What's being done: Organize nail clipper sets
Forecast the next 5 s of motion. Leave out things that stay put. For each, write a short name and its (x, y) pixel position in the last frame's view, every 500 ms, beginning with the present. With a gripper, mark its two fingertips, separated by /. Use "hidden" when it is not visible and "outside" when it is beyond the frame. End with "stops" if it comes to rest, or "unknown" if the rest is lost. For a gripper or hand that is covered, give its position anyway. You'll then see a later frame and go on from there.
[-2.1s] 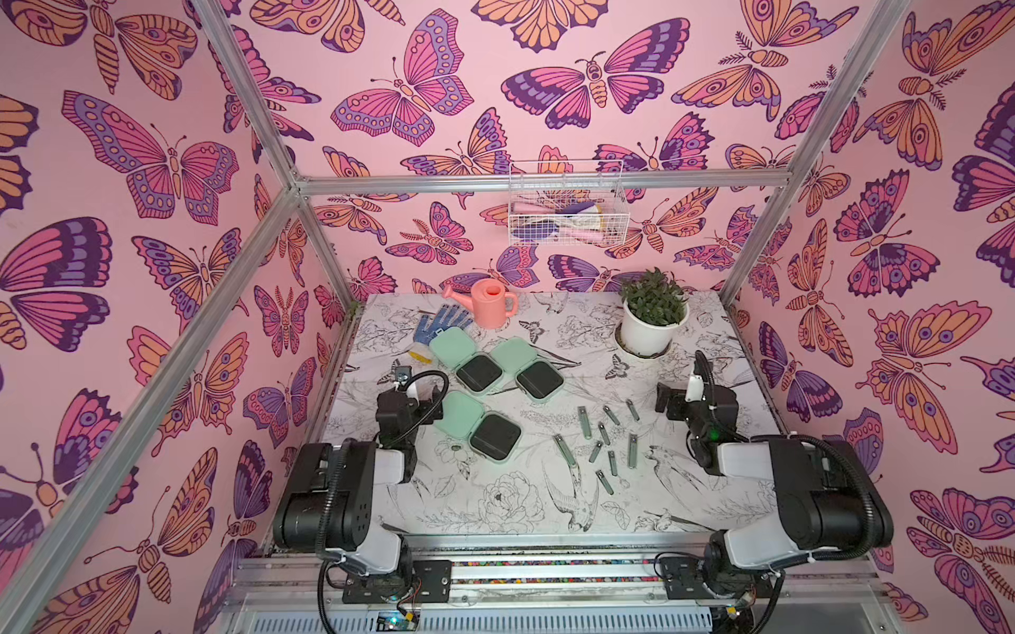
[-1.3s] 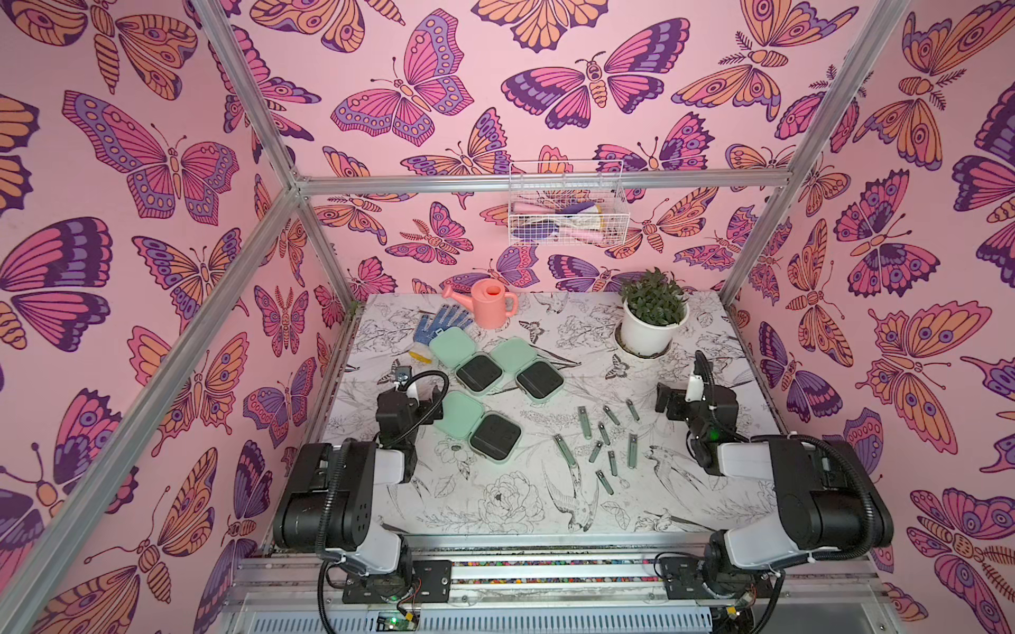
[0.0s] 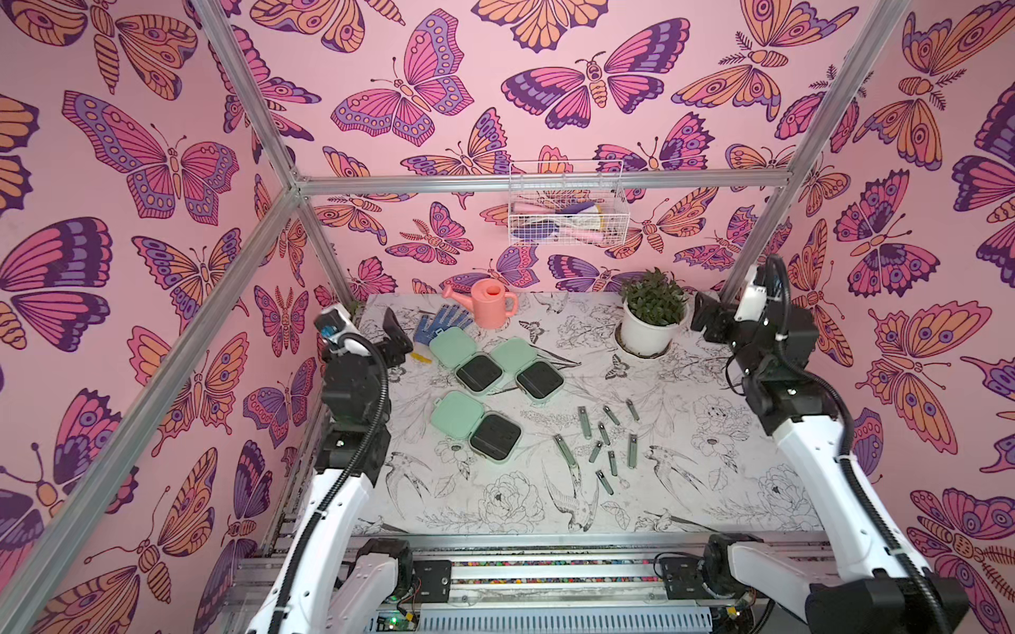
mint green manicure case: (477, 426) (477, 426) (477, 426) (477, 426) (477, 426) (478, 426) (482, 427) (498, 432) (508, 434) stops
robot's left gripper: (350, 330)/(392, 313) (395, 417)/(421, 403) (417, 477)/(443, 466) (441, 479)/(462, 469) (438, 473)/(453, 462) (437, 477)/(451, 466) (438, 475)/(451, 465) (438, 473)/(451, 463) (450, 480)/(475, 466) (458, 476)/(482, 462) (459, 467)/(485, 452)
robot's right gripper: (698, 298)/(741, 304) (585, 376)/(625, 365) (539, 413)/(563, 401) (507, 427)/(519, 419) (504, 426)/(514, 420) (504, 421)/(511, 417) (506, 420)/(508, 418) (519, 430)/(520, 430) (536, 441)/(541, 438) (540, 426)/(557, 417) (556, 448)/(575, 438)

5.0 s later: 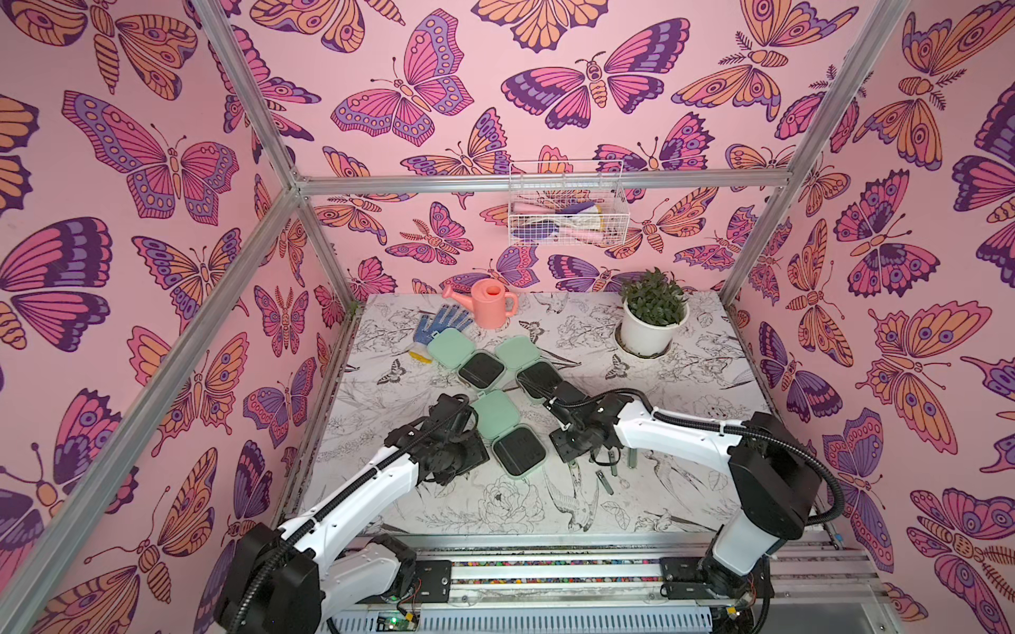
robot's right gripper: (556, 448)/(575, 438) (554, 448)/(569, 440) (556, 448)/(566, 442) (559, 447)/(564, 444) (528, 437)/(534, 434) (511, 448)/(516, 445) (510, 450)/(516, 447) (508, 449)/(514, 446) stops

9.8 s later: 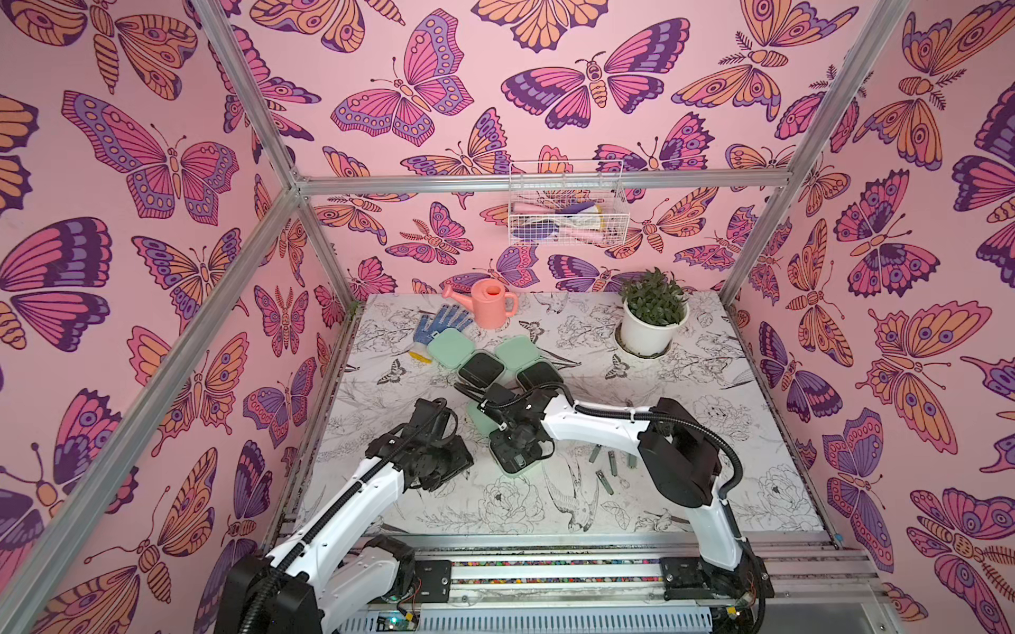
robot's left gripper: (450, 472)/(471, 458) (451, 472)/(474, 457) (464, 466)/(490, 452) (475, 464)/(498, 453) (482, 458)/(503, 446) (482, 458)/(502, 446) (482, 457)/(502, 446) (482, 458)/(502, 446) (481, 459)/(502, 448) (478, 463)/(498, 451) (472, 464)/(491, 452)
robot's right gripper: (505, 446)/(506, 445) (505, 445)/(507, 444) (575, 408)/(584, 406) (621, 427)/(634, 427) (604, 417)/(616, 415) (604, 413)/(616, 411) (606, 413)/(614, 411) (607, 413)/(612, 412) (609, 408)/(612, 408) (572, 422)/(576, 420) (530, 440)/(533, 438)

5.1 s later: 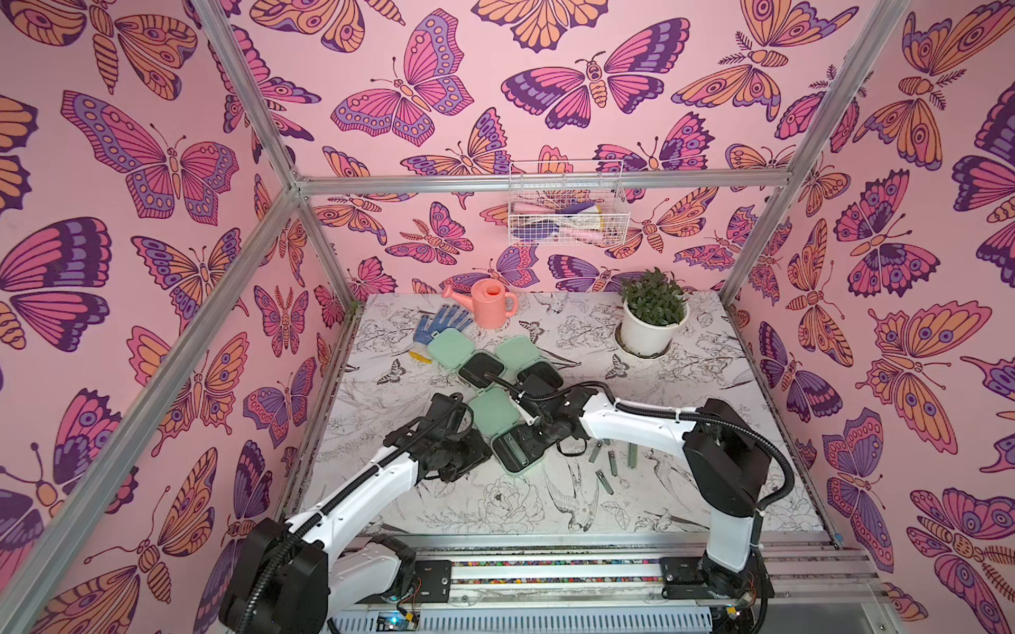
robot's right gripper: (527, 440)/(530, 438) (520, 443)/(524, 441) (519, 445)/(522, 443) (520, 445)/(523, 442) (520, 445)/(523, 443) (519, 446)/(524, 443) (518, 446)/(525, 441) (519, 445)/(526, 441) (520, 441)/(526, 437) (556, 414)/(563, 410) (625, 417)/(635, 416)

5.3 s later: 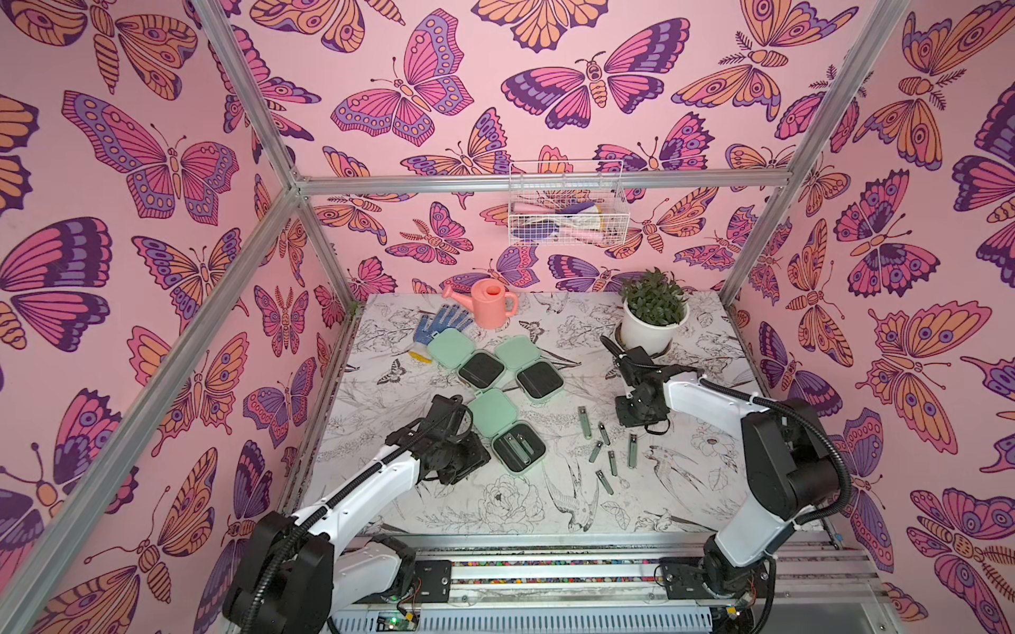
robot's right gripper: (625, 418)/(636, 417) (616, 434)/(627, 432) (601, 475)/(612, 471) (595, 480)/(605, 475) (602, 486)/(611, 482) (601, 486)/(610, 482) (601, 482)/(605, 480) (583, 475)/(589, 471) (578, 472)/(586, 465) (583, 478)/(593, 471) (585, 478)/(590, 474)

